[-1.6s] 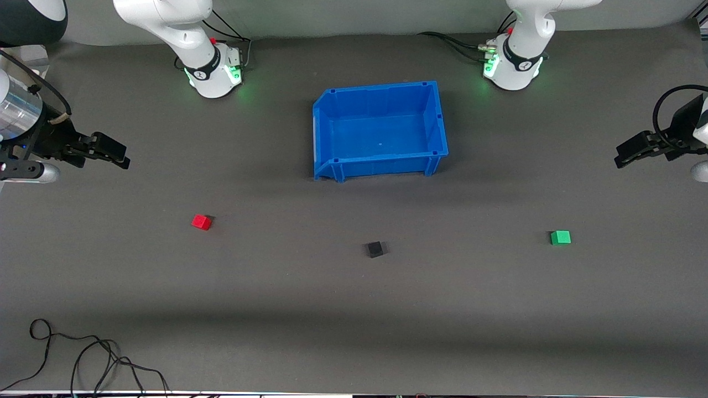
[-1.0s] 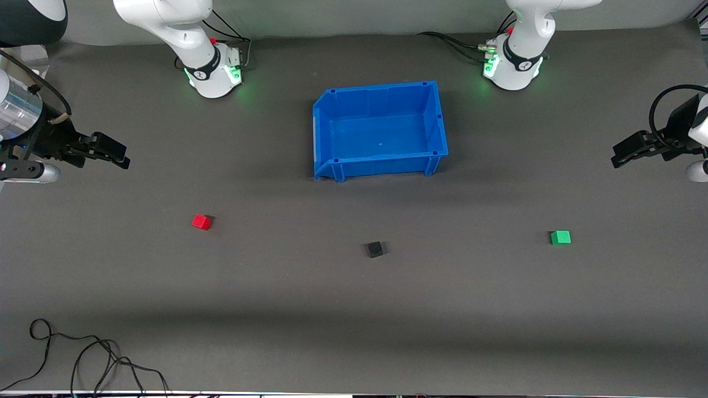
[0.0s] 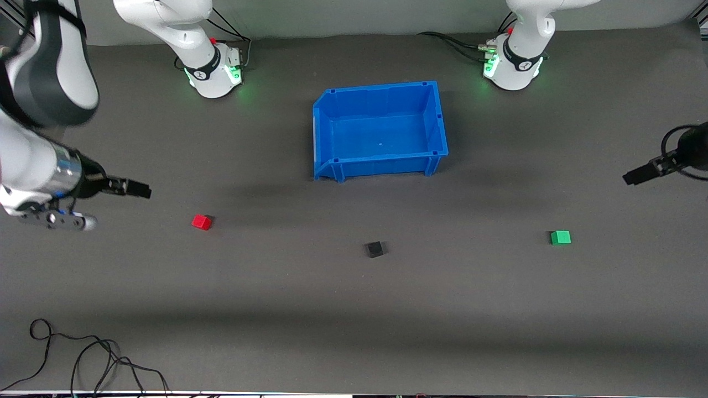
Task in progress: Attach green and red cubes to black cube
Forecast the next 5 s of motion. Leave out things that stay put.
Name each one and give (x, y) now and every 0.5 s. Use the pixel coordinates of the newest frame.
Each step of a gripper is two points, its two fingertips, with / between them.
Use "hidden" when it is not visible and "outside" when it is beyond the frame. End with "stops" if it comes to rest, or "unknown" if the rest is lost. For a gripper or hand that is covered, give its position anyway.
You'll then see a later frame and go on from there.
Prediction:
red cube: (201, 222) (201, 222) (201, 222) (201, 222) (201, 222) (203, 222) (204, 222) (207, 222) (235, 226) (279, 233) (309, 238)
robot's left gripper: (626, 181)/(664, 164) (631, 208)/(653, 178) (604, 250)/(604, 216) (581, 270)/(575, 239) (571, 267)/(566, 237) (572, 260)/(567, 232) (570, 256)/(566, 236) (573, 249)/(573, 248) (566, 260)/(566, 259) (592, 252)/(587, 236) (588, 253)/(582, 234)
robot's right gripper: (113, 191)/(149, 196) (144, 220)/(175, 227) (177, 230)/(204, 237) (186, 228)/(211, 235) (188, 226)/(212, 233) (193, 227)/(210, 233) (196, 228)/(207, 232) (198, 224)/(207, 230) (237, 223)/(243, 234) (281, 230)/(283, 243) (311, 233)/(311, 246)

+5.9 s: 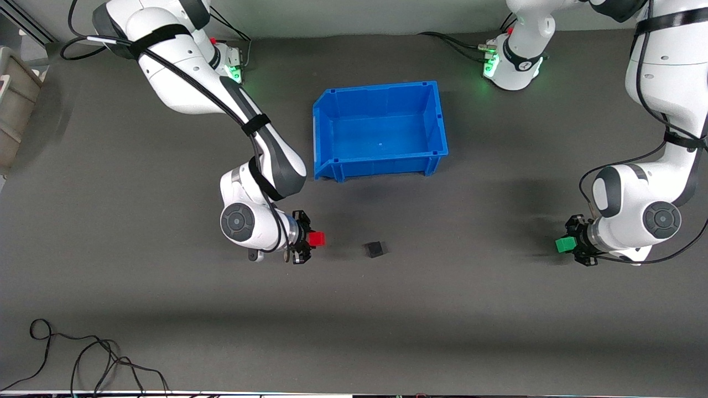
red cube: (316, 239) (316, 239) (321, 241) (330, 244) (338, 248) (345, 253) (349, 254) stops
green cube: (565, 244) (489, 249) (444, 250) (418, 249) (398, 247) (390, 243) (386, 242) (378, 239) stops
robot's left gripper: (569, 251)/(565, 239) (503, 266)/(500, 252) (438, 260)/(435, 247) (418, 258)/(414, 246) (401, 251)/(397, 239) (392, 246)/(389, 234) (391, 248)/(388, 237) (381, 245)/(379, 233) (381, 245)/(379, 233) (381, 246)/(379, 234) (386, 257)/(381, 229)
robot's right gripper: (312, 234)/(313, 247) (313, 234)/(313, 247) (313, 233)/(314, 246) (326, 235)/(326, 248) (334, 243)/(334, 256) (344, 249)/(344, 261) (345, 250)/(345, 263) (349, 247)/(350, 259) (350, 247)/(350, 259) (349, 250)/(349, 262) (348, 249)/(349, 269)

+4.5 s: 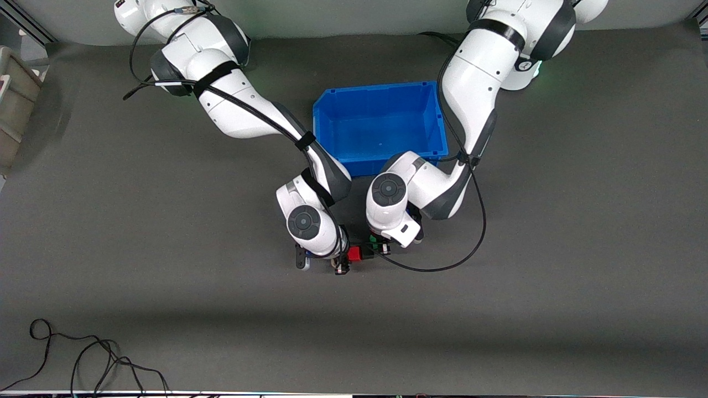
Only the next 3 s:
robot's left gripper: (381, 247)/(379, 234) (387, 259)/(382, 231) (425, 274)/(421, 242) (470, 261)/(478, 226) (554, 231)/(579, 201) (594, 193)/(634, 178) (605, 162)/(653, 160)
robot's right gripper: (348, 250)/(349, 263) (348, 248)/(349, 270) (335, 245)/(341, 275) (246, 217)/(268, 245) (113, 154)/(151, 169) (90, 152)/(132, 158) (84, 155)/(126, 155)

